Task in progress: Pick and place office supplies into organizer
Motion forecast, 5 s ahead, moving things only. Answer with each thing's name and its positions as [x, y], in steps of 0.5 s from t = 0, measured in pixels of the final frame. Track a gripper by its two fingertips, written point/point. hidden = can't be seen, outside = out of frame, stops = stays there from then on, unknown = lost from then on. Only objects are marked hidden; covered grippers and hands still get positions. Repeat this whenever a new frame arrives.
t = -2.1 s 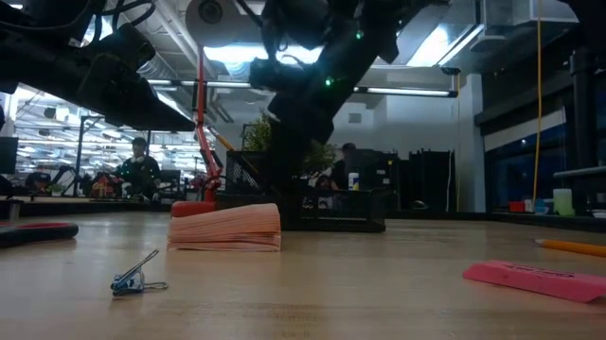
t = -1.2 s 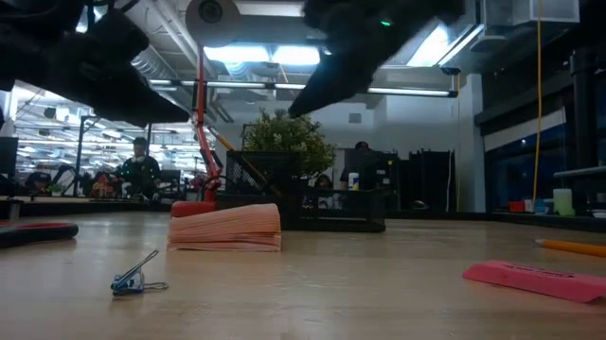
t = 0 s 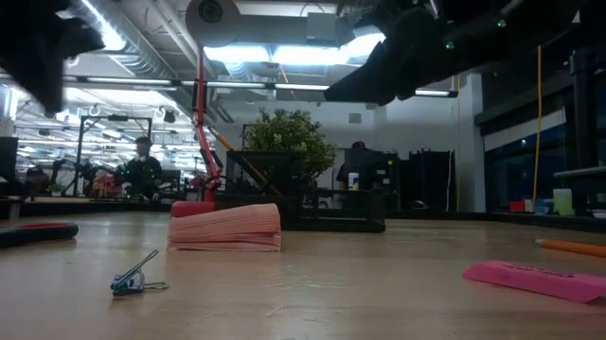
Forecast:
red and black scissors: [30, 233] [30, 233] [30, 233] [30, 233] [30, 233] [30, 233] [30, 233] [27, 233] [51, 212] [91, 175] [135, 136]
robot's left gripper: [57, 113]/[57, 113] [42, 144]/[42, 144] [58, 147]/[45, 146] [81, 168]/[70, 168] [73, 205]/[62, 206] [73, 213]/[60, 214] [64, 236]/[49, 241] [57, 243]/[46, 245] [60, 237]/[58, 237] [111, 175]/[110, 175] [167, 90]/[167, 91]

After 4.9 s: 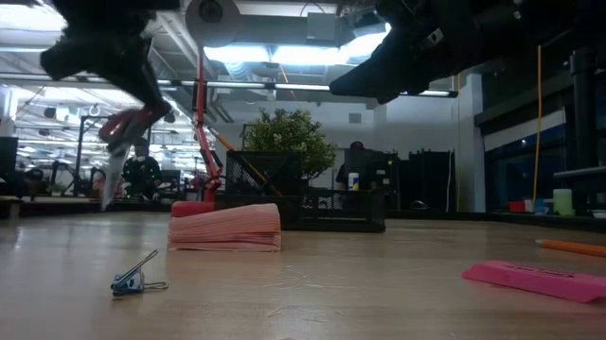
red and black scissors: [123, 146] [181, 93] [209, 82] [216, 92] [226, 99] [232, 113] [234, 131] [234, 141] [236, 142] [240, 143] [241, 137]
robot's left gripper: [161, 106]/[160, 107] [196, 44]/[196, 45] [217, 29]/[217, 30] [219, 43]/[219, 44] [225, 45]/[226, 46] [237, 67]/[237, 68] [239, 71]/[239, 72] [244, 91]/[244, 93] [244, 87]/[245, 94] [245, 80]/[246, 94] [242, 60]/[243, 78]

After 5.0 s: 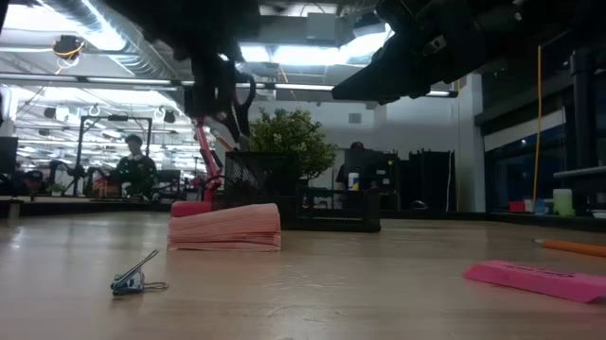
red and black scissors: [241, 137] [241, 137] [242, 155] stops
robot's left gripper: [242, 60]/[243, 78] [237, 69]/[239, 83] [246, 99]/[245, 114] [247, 89]/[247, 104] [229, 38]/[232, 48] [239, 4]/[237, 3] [219, 22]/[209, 15] [218, 70]/[203, 63] [234, 129]/[221, 128] [240, 156]/[230, 155] [246, 207]/[241, 212]
robot's right gripper: [332, 92]/[331, 92] [330, 89]/[330, 89] [330, 88]/[330, 88] [330, 88]/[330, 88] [330, 89]/[330, 89] [331, 86]/[330, 86] [374, 45]/[374, 45] [384, 41]/[384, 41] [386, 45]/[386, 45] [387, 49]/[387, 49] [386, 43]/[386, 43]

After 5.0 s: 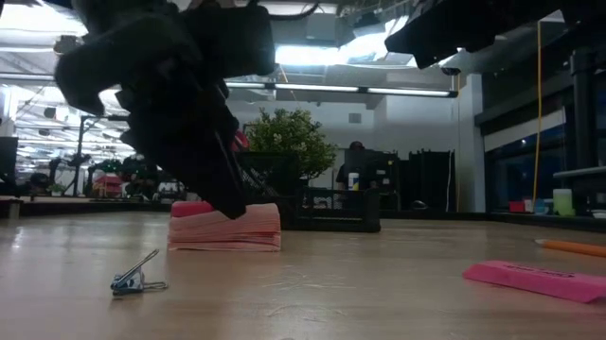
pink sticky note pad: [225, 230] [223, 229] [221, 228] [221, 227] [224, 229] [235, 216] [266, 160] [305, 138] [336, 138] [337, 152] [338, 173]
robot's left gripper: [246, 207]/[241, 212] [246, 219]/[240, 228] [242, 221]/[236, 234] [240, 222]/[236, 232] [237, 226]/[236, 227] [251, 197]/[251, 197] [279, 136]/[279, 136] [317, 116]/[317, 116] [344, 120]/[344, 120] [348, 141]/[348, 141] [351, 155]/[351, 155]
robot's right gripper: [386, 43]/[386, 43] [387, 45]/[387, 46] [387, 46]/[387, 46] [387, 46]/[387, 46] [387, 46]/[387, 46] [387, 46]/[387, 46] [392, 56]/[391, 56] [389, 57]/[389, 58] [396, 50]/[396, 50] [399, 50]/[399, 50] [402, 56]/[402, 56]

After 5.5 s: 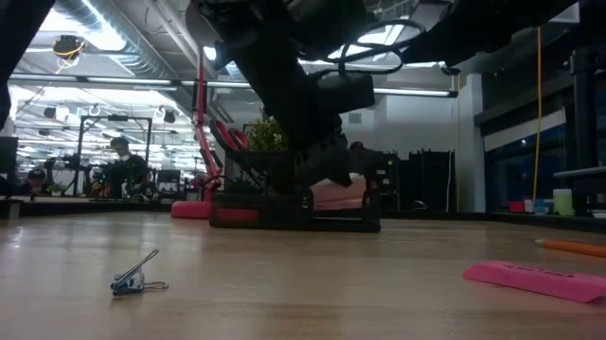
pink sticky note pad: [338, 193] [339, 201] [339, 205] [337, 215] stops
robot's left gripper: [346, 179]/[346, 179] [348, 186]/[348, 186] [344, 172]/[347, 179] [351, 117]/[354, 124] [292, 34]/[292, 34] [214, 13]/[214, 13] [196, 28]/[196, 28] [195, 30]/[195, 30] [193, 32]/[193, 32] [188, 48]/[188, 48] [188, 47]/[188, 47]
robot's right gripper: [402, 56]/[402, 56] [402, 56]/[402, 56] [402, 56]/[402, 56] [403, 54]/[403, 54] [431, 32]/[431, 32] [440, 19]/[439, 19] [471, 41]/[471, 42] [579, 125]/[579, 125] outside outside outside

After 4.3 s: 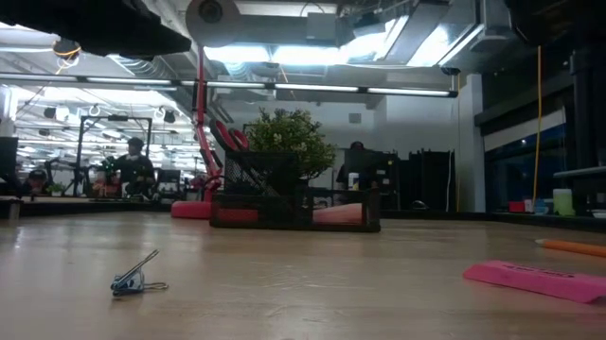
orange pencil: [574, 247] [574, 247] [574, 247] [574, 247] [572, 247] [567, 248] [564, 248] [553, 239] [511, 176] [385, 103] [293, 53]
robot's left gripper: [189, 45]/[189, 45] [188, 47]/[188, 47] [185, 45]/[185, 45] [185, 46]/[185, 46] [185, 46]/[184, 46] [185, 47]/[185, 47] [185, 47]/[185, 47] [184, 47]/[184, 47] [183, 37]/[183, 37] [172, 26]/[172, 26] [162, 18]/[162, 18]
robot's right gripper: outside outside outside outside outside outside outside [596, 250]/[601, 249] [486, 177]/[490, 178] [345, 67]/[348, 69] [264, 32]/[267, 33]

